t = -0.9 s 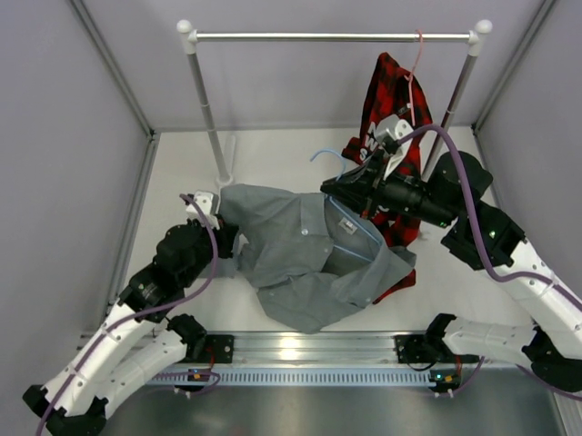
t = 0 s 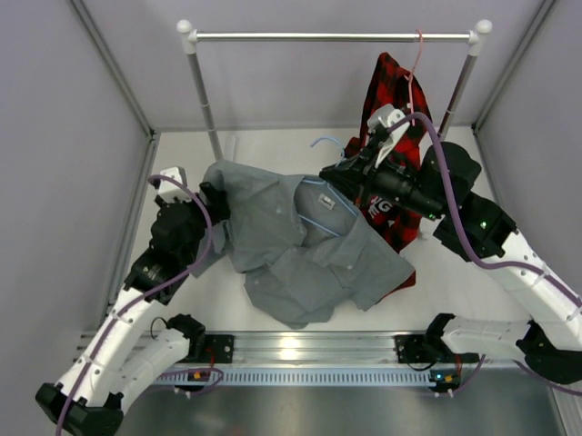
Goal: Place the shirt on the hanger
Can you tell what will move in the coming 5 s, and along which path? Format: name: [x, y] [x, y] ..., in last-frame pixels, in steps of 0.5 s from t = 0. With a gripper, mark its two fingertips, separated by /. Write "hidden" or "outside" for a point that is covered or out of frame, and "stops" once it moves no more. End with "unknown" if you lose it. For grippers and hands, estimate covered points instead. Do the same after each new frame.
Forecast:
gray button-up shirt: [302, 243] [299, 245] [303, 253] [308, 260] [309, 261] [308, 263] [308, 265] [309, 240] [319, 204] [325, 197] [308, 184]
light blue hanger: [324, 198] [330, 201] [335, 210] [338, 218] [336, 222] [333, 225] [332, 227] [334, 185] [340, 126] [340, 110] [319, 82]
robot's left gripper: [195, 199]/[222, 192] [227, 141]/[258, 167] [310, 172]/[303, 207] [319, 204]/[314, 217] [316, 210]/[316, 211] [312, 216]/[312, 217] [310, 218]/[309, 218] [284, 147]/[302, 177] [105, 159]/[149, 145] [144, 196]/[184, 186] [142, 203]/[180, 192]
robot's right gripper: [321, 171]/[321, 171] [327, 169]/[327, 169] [345, 190]/[346, 190] [331, 191]/[331, 191] [343, 215]/[360, 186] [375, 264]/[387, 234] [355, 254]/[355, 253] [362, 219]/[362, 218] [364, 130]/[364, 130] [337, 158]/[337, 158] [311, 97]/[311, 97]

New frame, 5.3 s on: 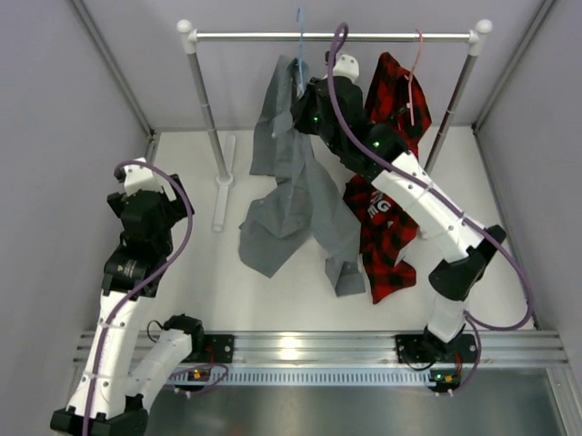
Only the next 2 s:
robot's left gripper: [140, 205]/[177, 193] [154, 207]/[190, 198] [140, 220]/[177, 209] [153, 231]/[191, 226] [155, 231]/[192, 227]
robot's right gripper: [292, 108]/[292, 108] [283, 121]/[320, 121] [462, 181]/[507, 188] [470, 214]/[514, 221] [464, 215]/[510, 222]

